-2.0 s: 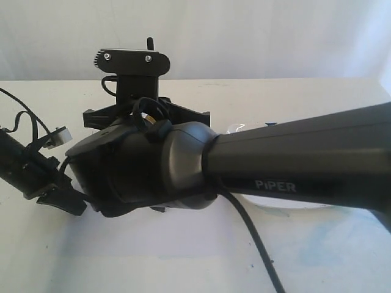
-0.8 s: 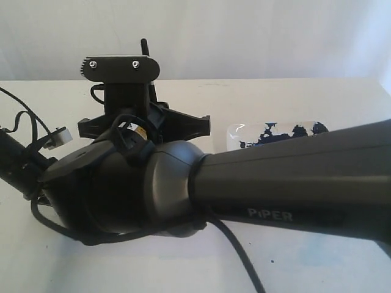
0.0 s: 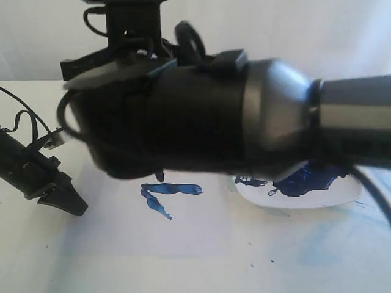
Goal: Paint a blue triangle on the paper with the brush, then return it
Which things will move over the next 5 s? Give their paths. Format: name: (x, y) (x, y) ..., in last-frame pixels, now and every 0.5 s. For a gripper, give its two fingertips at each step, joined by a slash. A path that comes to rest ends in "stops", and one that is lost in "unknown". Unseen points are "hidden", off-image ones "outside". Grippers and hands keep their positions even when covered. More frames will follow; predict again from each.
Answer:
black paintbrush: (150, 76) (163, 60) (177, 44) (188, 34) (188, 58) (161, 91) (137, 123) (132, 136) (134, 138) (137, 138) (140, 141)
right gripper: (144, 58)/(152, 58) outside outside outside (168, 15)/(170, 10) (138, 70)/(140, 60) (114, 117)/(115, 107) (108, 132)/(110, 122) (111, 134)/(113, 124) (114, 134)/(115, 124) (116, 137)/(117, 127)

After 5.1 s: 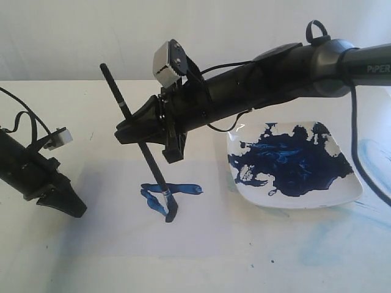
black paintbrush: (141, 142) (142, 142) (150, 136) (158, 129) (166, 123) (167, 123) (167, 116) (158, 94) (146, 84) (122, 82) (144, 88)
right gripper: (116, 138)/(118, 128) (118, 135)/(120, 125) (127, 129)/(129, 119) (135, 124)/(137, 114) (144, 118)/(146, 108) (144, 117)/(147, 108) (144, 111)/(147, 102) (135, 93)/(138, 82) (124, 68)/(129, 59) (112, 62)/(119, 58) (139, 74)/(147, 73)

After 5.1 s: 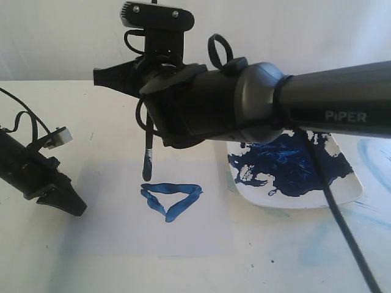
black paintbrush: (150, 89) (142, 96) (142, 101) (145, 105) (151, 111) (158, 115) (160, 115) (155, 107) (151, 107) (155, 116) (156, 119)
right gripper: (147, 77)/(154, 76) (139, 86)/(146, 85) (138, 90)/(146, 90) (142, 94)/(149, 93) (147, 99)/(155, 98) (154, 102)/(162, 102) (156, 101)/(164, 101) (152, 93)/(159, 93) (147, 94)/(155, 94) (152, 105)/(159, 105) (151, 108)/(159, 108)

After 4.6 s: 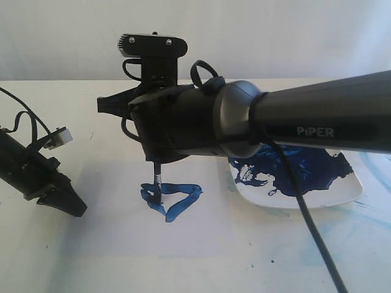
black paintbrush: (156, 118) (156, 120) (155, 121) (159, 123) (196, 90) (254, 35) (292, 0) (332, 12) (338, 58) (312, 89) (316, 121)
right gripper: (153, 106)/(160, 106) (151, 109)/(158, 109) (150, 110)/(157, 110) (153, 112)/(161, 112) outside outside outside outside (334, 57)/(330, 49) (314, 77)/(311, 69) (325, 111)/(323, 103)

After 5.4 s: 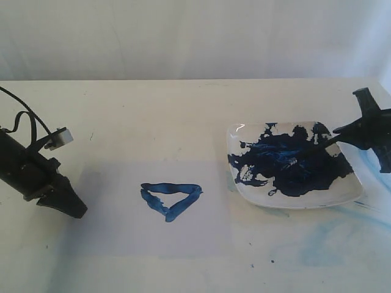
right gripper: (337, 139)/(334, 131) (340, 142)/(337, 135) (341, 143)/(338, 136) (334, 142)/(331, 135) (336, 145)/(330, 133) (353, 139)/(343, 116) outside outside outside outside outside

